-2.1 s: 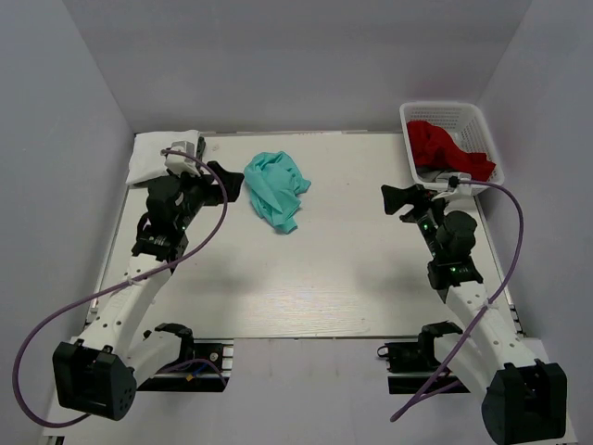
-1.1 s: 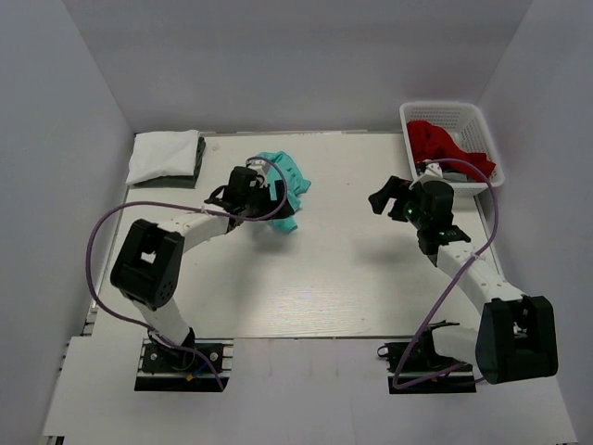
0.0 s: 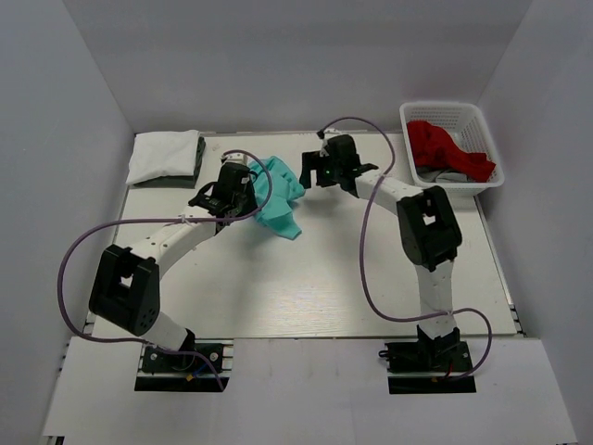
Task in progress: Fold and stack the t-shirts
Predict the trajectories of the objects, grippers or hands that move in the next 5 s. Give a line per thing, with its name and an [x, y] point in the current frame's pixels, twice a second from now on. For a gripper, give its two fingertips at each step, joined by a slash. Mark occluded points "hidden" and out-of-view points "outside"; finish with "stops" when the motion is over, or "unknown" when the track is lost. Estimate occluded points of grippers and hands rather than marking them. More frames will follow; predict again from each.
teal t-shirt: [275, 196] [270, 197] [273, 196] [283, 198] [295, 200] [305, 198] [311, 212] [312, 242] [302, 239] [300, 229] [298, 233]
robot's left gripper: [255, 205]/[255, 205] [246, 210]/[246, 210] [242, 213]/[242, 213] [232, 198]/[232, 198] [198, 161]/[198, 161] [163, 153]/[163, 153] [143, 157]/[143, 157] [227, 153]/[227, 153] [205, 203]/[230, 190] [224, 184]/[250, 174] [218, 206]/[243, 196]
robot's right gripper: [301, 180]/[324, 177] [292, 193]/[311, 186] [299, 187]/[299, 187] [325, 178]/[325, 178] [388, 148]/[388, 148] [432, 144]/[432, 144] [475, 144]/[475, 144] [359, 124]/[359, 124] [339, 175]/[365, 172] [341, 224]/[366, 226] [345, 249]/[370, 257]

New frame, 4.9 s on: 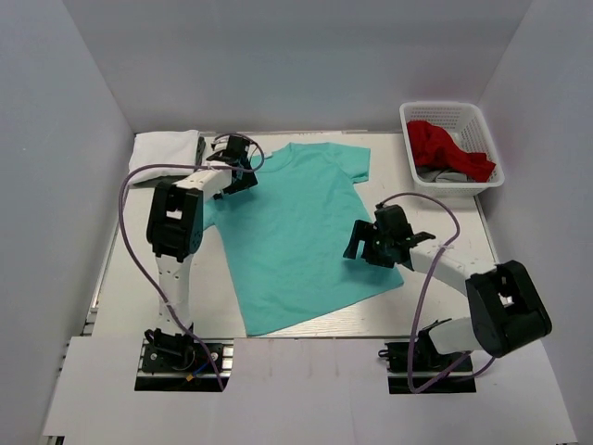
teal t-shirt: [298, 232] [297, 239] [298, 234] [297, 229] [295, 219] [293, 212] stops
robot's left gripper: [222, 196]/[247, 188] [216, 247]/[242, 234] [242, 241]/[267, 231] [244, 199]/[270, 190] [221, 199]/[244, 187] [224, 192]/[248, 182] [210, 266]/[234, 249] [216, 308]/[235, 292] [229, 297]/[229, 297] [232, 288]/[232, 288] [233, 280]/[233, 280]
robot's right gripper: [345, 254]/[369, 260] [349, 211]/[372, 221] [347, 182]/[372, 184] [365, 229]/[391, 235] [362, 211]/[387, 217] [360, 191]/[385, 195] [370, 203]/[396, 210] [371, 202]/[396, 211] [374, 212]/[399, 224] [380, 251]/[405, 264] [377, 257]/[395, 268]

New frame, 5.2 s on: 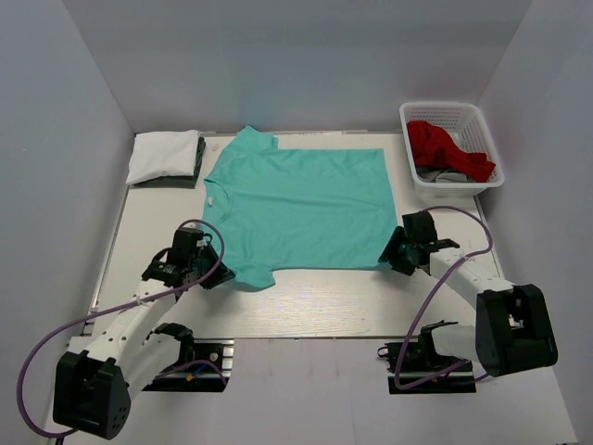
teal t-shirt: [294, 210] [297, 204] [298, 197] [297, 191] [297, 187] [297, 187] [296, 204] [295, 226] [294, 244] stops
robot's left gripper: [234, 275]/[234, 275] [235, 255]/[235, 255] [233, 215]/[233, 215] [236, 185]/[236, 185] [218, 177]/[242, 163] [221, 204]/[246, 191] [220, 232]/[244, 219] [211, 268]/[235, 251] [216, 176]/[241, 164] [219, 175]/[242, 168] [230, 173]/[230, 173]
robot's right gripper: [380, 259]/[393, 266] [389, 259]/[389, 259] [387, 229]/[387, 229] [384, 210]/[384, 210] [375, 181]/[400, 192] [365, 196]/[389, 205] [363, 217]/[386, 227] [361, 253]/[385, 261] [360, 183]/[386, 191] [365, 173]/[391, 180] [366, 183]/[390, 192]

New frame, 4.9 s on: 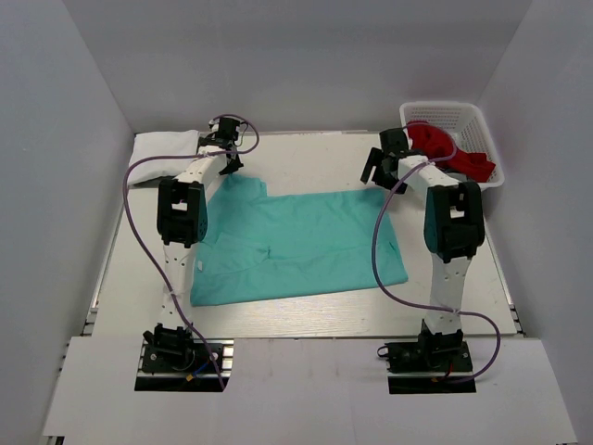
teal t-shirt: [294, 244] [294, 245] [294, 246] [294, 247] [295, 248] [298, 256] [299, 260] stops
robot's left gripper: [230, 173]/[230, 173] [229, 177]/[229, 177] [228, 182]/[228, 182] [227, 185]/[227, 185] [225, 186]/[225, 186] [224, 231]/[224, 231] [220, 246]/[220, 246] [213, 287]/[227, 274] [225, 262]/[246, 244] [266, 260]/[287, 248] [266, 263]/[291, 254]
robot's right gripper: [367, 183]/[391, 191] [367, 180]/[386, 187] [370, 184]/[383, 188] [379, 192]/[379, 192] [381, 191]/[381, 191] [388, 208]/[388, 208] [393, 210]/[393, 210] [395, 224]/[415, 233] [375, 214]/[400, 223] [359, 220]/[383, 228] [358, 223]/[382, 232]

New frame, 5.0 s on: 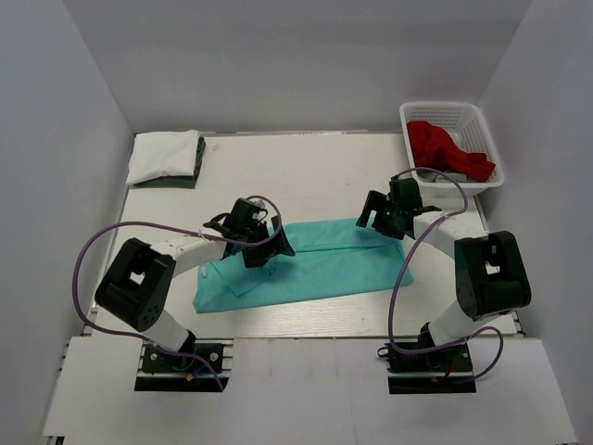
teal t-shirt: [302, 263] [300, 264] [302, 257] [306, 236] [312, 222] [310, 222] [310, 222] [310, 222] [310, 222] [310, 220] [309, 206]
robot's left gripper: [269, 263]/[293, 253] [247, 252]/[273, 242] [235, 270]/[259, 254] [249, 195]/[271, 181] [296, 152]/[313, 141] [295, 150]/[314, 141] [262, 151]/[289, 145] [263, 289]/[290, 286] [272, 304]/[287, 304] [281, 300]/[281, 300] [286, 260]/[286, 260]
robot's right gripper: [358, 223]/[382, 232] [359, 223]/[383, 231] [360, 228]/[382, 238] [351, 257]/[375, 265] [312, 304]/[331, 296] [312, 309]/[329, 297] [324, 284]/[347, 278] [339, 305]/[363, 301] [335, 305]/[356, 301] [345, 299]/[345, 299] [338, 259]/[338, 259]

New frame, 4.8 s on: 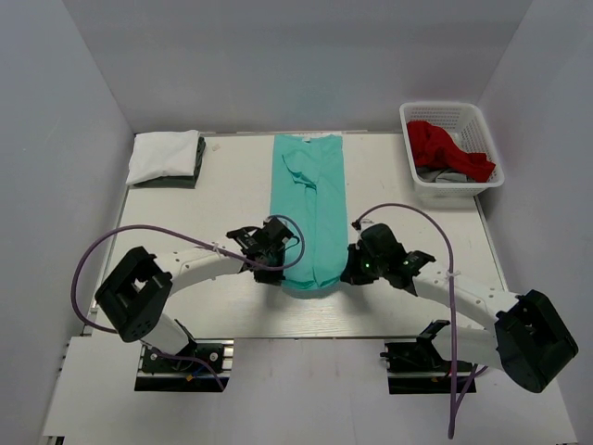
teal t-shirt: [309, 213] [308, 196] [307, 191] [306, 188] [305, 187] [306, 186] [307, 186] [303, 207] [304, 241] [306, 252] [306, 249]
robot's left gripper: [279, 283]/[279, 283] [282, 224]/[282, 224] [286, 195]/[286, 195] [281, 192]/[283, 192] [258, 173]/[284, 168] [249, 230]/[276, 225] [266, 229]/[272, 227] [269, 251]/[269, 251] [278, 259]/[278, 259] [275, 247]/[275, 247] [268, 231]/[268, 231]
robot's right gripper: [342, 278]/[342, 278] [332, 219]/[332, 219] [335, 192]/[335, 192] [331, 193]/[331, 193] [323, 180]/[346, 186] [328, 227]/[350, 235] [327, 231]/[338, 236] [336, 247]/[336, 247] [349, 267]/[349, 267] [349, 253]/[349, 253] [341, 230]/[341, 230]

